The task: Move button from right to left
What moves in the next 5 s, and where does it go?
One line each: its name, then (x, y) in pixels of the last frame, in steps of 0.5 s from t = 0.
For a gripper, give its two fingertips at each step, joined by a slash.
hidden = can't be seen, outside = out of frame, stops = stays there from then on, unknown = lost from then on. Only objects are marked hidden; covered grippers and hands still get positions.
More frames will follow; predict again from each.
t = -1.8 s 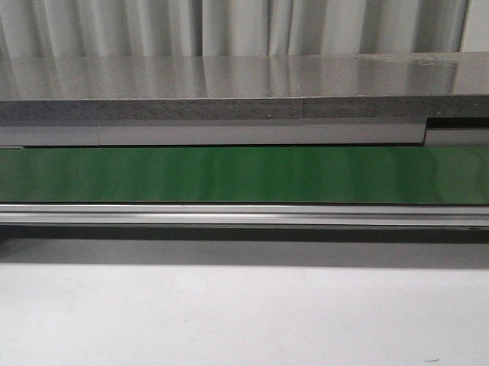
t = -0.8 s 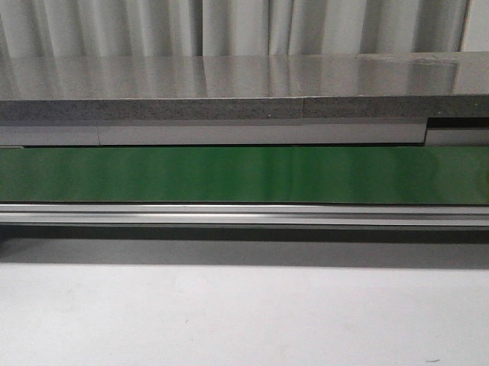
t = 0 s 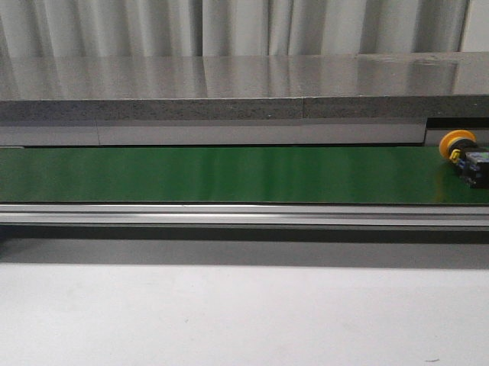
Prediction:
yellow and black push button: (468, 158) (439, 159) (403, 159) (363, 159) (327, 159) (291, 159) (258, 159) (225, 159) (191, 159) (157, 159) (132, 160)
black gripper: outside outside outside outside outside outside outside outside outside (99, 134)/(166, 131) (102, 165)/(168, 161)

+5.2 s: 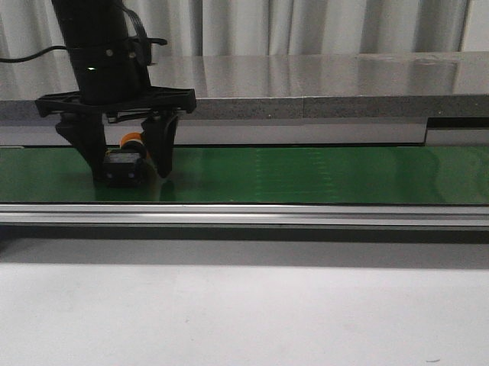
yellow and black push button: (127, 160) (138, 151) (27, 96) hidden hidden hidden hidden hidden hidden hidden hidden
black gripper: (100, 179)/(165, 175) (113, 166)/(154, 164) (2, 113)/(41, 111) outside outside outside outside outside outside outside outside

